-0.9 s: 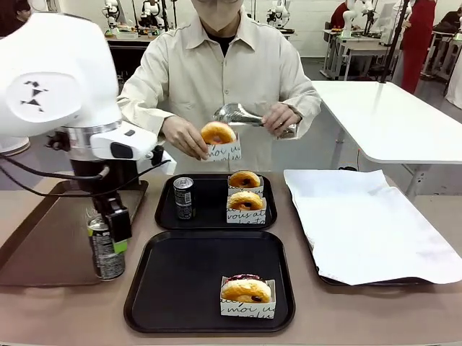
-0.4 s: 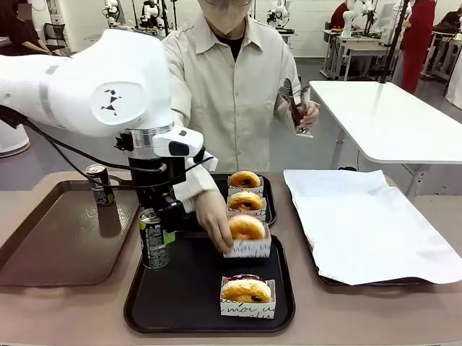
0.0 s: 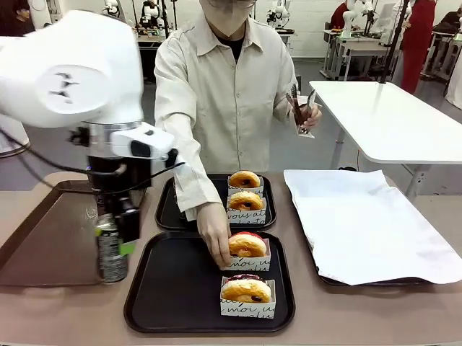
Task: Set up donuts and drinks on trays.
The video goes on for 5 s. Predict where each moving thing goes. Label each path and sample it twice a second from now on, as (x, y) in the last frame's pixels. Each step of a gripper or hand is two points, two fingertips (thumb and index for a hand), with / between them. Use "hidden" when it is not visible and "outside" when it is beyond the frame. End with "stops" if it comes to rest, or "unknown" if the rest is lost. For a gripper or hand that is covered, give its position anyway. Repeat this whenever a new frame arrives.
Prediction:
black and green drink can: (112, 249) (111, 248) (153, 244) (182, 247) (184, 250) stops
hand on the left: (230, 244)/(229, 264) (188, 156)/(184, 167) outside outside outside outside outside outside outside outside outside
hand on the right: (292, 111)/(305, 121) (283, 121)/(290, 131) (269, 125)/(275, 136) (263, 126)/(268, 137) (264, 128)/(269, 139) (275, 128)/(279, 140) (272, 128)/(276, 141) (274, 129)/(279, 141) stops
robot's left gripper: (134, 251)/(125, 236) (118, 256)/(110, 240) (176, 245)/(162, 232) (199, 251)/(185, 239) (200, 252)/(185, 238) (203, 250)/(181, 231) (191, 220)/(164, 206) (186, 218)/(159, 204) (187, 219)/(160, 205) (178, 212)/(151, 201) (100, 190)/(69, 188)

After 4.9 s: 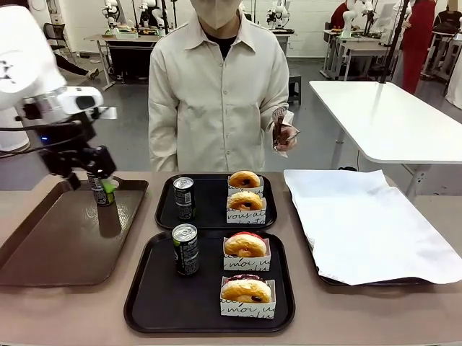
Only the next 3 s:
robot's left gripper: (112, 191)/(81, 189) (93, 191)/(61, 189) (93, 194)/(63, 197) (52, 163)/(38, 192) (1, 154)/(5, 187) outside outside

